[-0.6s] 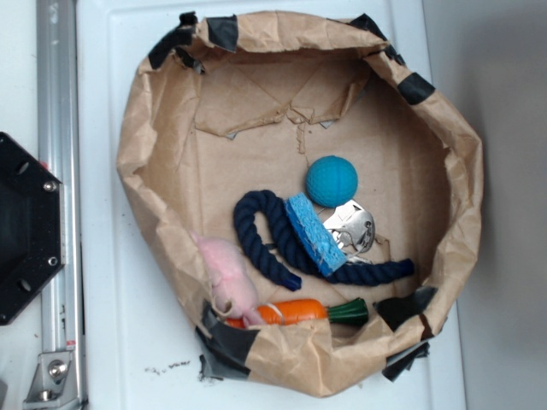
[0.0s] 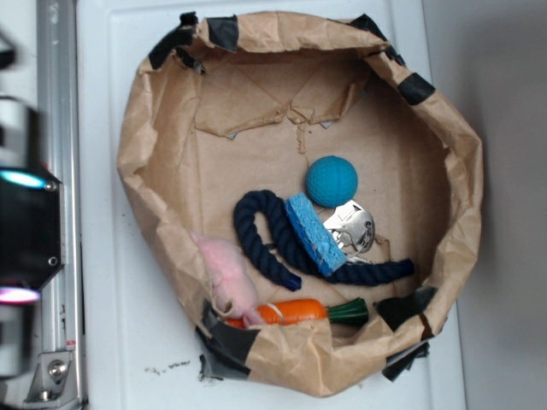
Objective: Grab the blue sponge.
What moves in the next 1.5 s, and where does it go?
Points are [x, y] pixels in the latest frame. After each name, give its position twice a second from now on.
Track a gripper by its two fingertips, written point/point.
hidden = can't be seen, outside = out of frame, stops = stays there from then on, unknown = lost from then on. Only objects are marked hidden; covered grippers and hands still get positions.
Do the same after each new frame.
dark blue rope: [301, 248] [301, 248] [309, 249] [331, 258]
black robot gripper: [44, 182]/[39, 296] [297, 152]/[290, 248] [305, 182]/[291, 256] [331, 205]/[317, 264]

